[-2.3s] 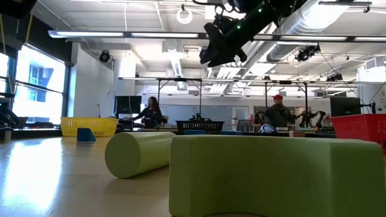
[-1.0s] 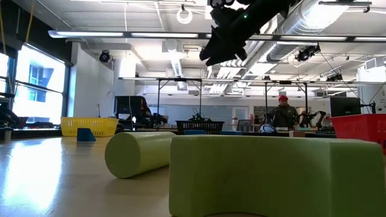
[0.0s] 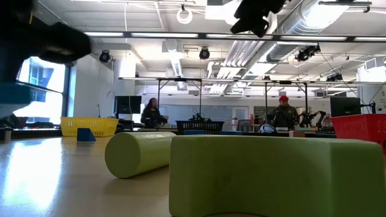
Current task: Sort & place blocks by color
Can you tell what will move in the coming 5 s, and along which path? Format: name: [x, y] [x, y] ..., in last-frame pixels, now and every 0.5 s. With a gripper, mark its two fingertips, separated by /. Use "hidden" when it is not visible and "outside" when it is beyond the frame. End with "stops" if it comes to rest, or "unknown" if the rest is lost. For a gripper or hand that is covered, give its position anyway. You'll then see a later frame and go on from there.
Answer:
flat blue block: [8, 98] [72, 80] [135, 62] [198, 44] [202, 41] [210, 48] [240, 68] [278, 68] [316, 69] [348, 75] [365, 94]
robot's left gripper: outside [142, 94]/[137, 96] [181, 66]/[182, 70] [193, 49]/[196, 52] [199, 42]/[201, 45] [198, 43]/[203, 47] [195, 48]/[201, 54] [188, 63]/[193, 69] stops
robot's right gripper: [236, 18]/[234, 30] [236, 24]/[238, 36] [219, 20]/[223, 33] [206, 22]/[211, 34] [206, 31]/[210, 38] [214, 42]/[214, 43] [248, 65]/[249, 65] [293, 63]/[294, 63] [328, 49]/[329, 49] [358, 64]/[359, 65] [376, 88]/[377, 89]

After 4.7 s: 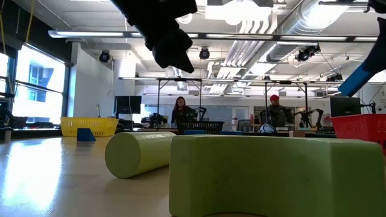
flat blue block: [358, 80] [369, 103] [380, 107] hidden hidden hidden hidden hidden hidden hidden hidden
robot's left gripper: [188, 63]/[192, 70] [188, 63]/[192, 70] [188, 63]/[192, 70] [188, 63]/[192, 70] [185, 64]/[189, 71] [163, 74]/[165, 80] [158, 91]/[157, 93] stops
robot's right gripper: [365, 71]/[366, 72] [379, 94]/[381, 95] outside [384, 97]/outside [348, 71]/[357, 76] [317, 69]/[326, 69] [296, 83]/[305, 84] [283, 88]/[292, 89] [285, 103]/[295, 103] [291, 119]/[302, 118] [293, 127]/[304, 126]

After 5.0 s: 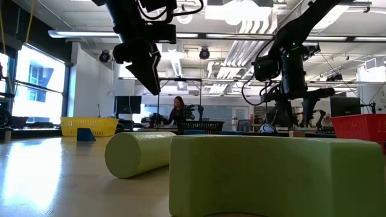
plain wooden block: [297, 134] [297, 134] [288, 129] [279, 123] [263, 110] [243, 90] [223, 71] [210, 54] [209, 49] [191, 71] [155, 87]
robot's left gripper: [159, 92]/[157, 94] [159, 92]/[157, 94] [159, 92]/[157, 94] [159, 92]/[157, 94] [159, 88]/[160, 92] [179, 83]/[177, 83] [192, 72]/[189, 67] [205, 57]/[204, 47] [205, 52]/[205, 45] [191, 69]/[190, 67] [147, 91]/[147, 94]
robot's right gripper: [293, 127]/[304, 126] [293, 134]/[304, 133] [292, 138]/[298, 137] [280, 130]/[285, 130] [264, 112]/[269, 113] [235, 93]/[238, 97] [222, 70]/[222, 75] [211, 54]/[211, 59] [210, 51]/[209, 57] [222, 57]/[220, 69] [247, 60]/[240, 75]

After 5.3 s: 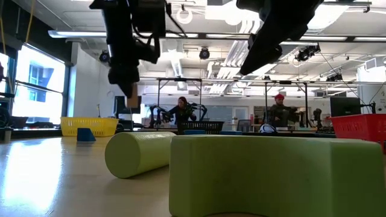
plain wooden block: [131, 95] [106, 96] [95, 98] [93, 106] [92, 115] [81, 119] stops
robot's left gripper: [129, 91]/[129, 95] [104, 92]/[105, 96] [92, 94]/[94, 98] [88, 103]/[89, 108] [88, 105]/[89, 111] [86, 103]/[86, 111] [95, 105]/[96, 110] [103, 102]/[103, 103] [104, 102]/[103, 101] [111, 102]/[110, 101] [122, 102]/[120, 101]
robot's right gripper: [251, 57]/[243, 73] [251, 57]/[243, 72] [250, 57]/[243, 72] [246, 58]/[241, 71] [261, 56]/[253, 74] [314, 43]/[294, 69] outside/[356, 64] outside outside outside [305, 124]/[301, 124]

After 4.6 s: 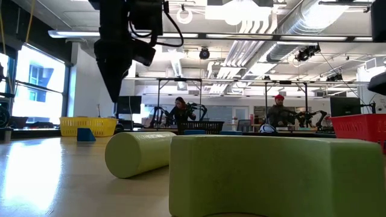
flat green block: hidden hidden [231, 87] [214, 73] [212, 70] [210, 85] [210, 103] [211, 111] [212, 116] hidden hidden
robot's left gripper: [115, 102]/[115, 101] [126, 101]/[125, 100] [138, 98]/[135, 99] [160, 92]/[158, 92] [193, 71]/[194, 70] [191, 74]/[194, 70] [188, 95]/[194, 91] [187, 116]/[197, 113] [194, 131]/[205, 128] [194, 131]/[205, 128] [187, 133]/[198, 132]
robot's right gripper: outside [284, 121]/[282, 120] [229, 86]/[231, 87] [210, 72]/[213, 72] [212, 70]/[214, 70] [207, 88]/[210, 88] [208, 106]/[211, 107] [208, 109]/[212, 110] [207, 110]/[211, 111] [206, 116]/[211, 116] [206, 101]/[214, 102]

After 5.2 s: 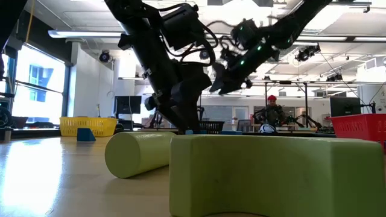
blue rectangular block: [195, 134] [194, 134] [194, 134] [203, 94] [214, 54] [223, 22] [225, 10] [225, 11] [232, 24] [254, 49] [291, 66]
robot's left gripper: [187, 132]/[197, 132] [189, 133]/[197, 134] [194, 134]/[197, 135] [203, 94]/[206, 92] [210, 50]/[213, 44] [221, 24]/[222, 17] [224, 11]/[226, 2] [224, 13]/[226, 4] [222, 21]/[225, 9] [220, 29]/[223, 17] [203, 61]/[207, 54]
robot's right gripper: [211, 91]/[219, 93] [224, 60]/[230, 64] [230, 56]/[234, 62] [237, 48]/[236, 52] [232, 31]/[231, 30] [229, 22]/[230, 18] [223, 13]/[228, 8] [222, 17]/[224, 15] [226, 25]/[228, 23] [249, 59]/[251, 57] [290, 79]/[292, 78]

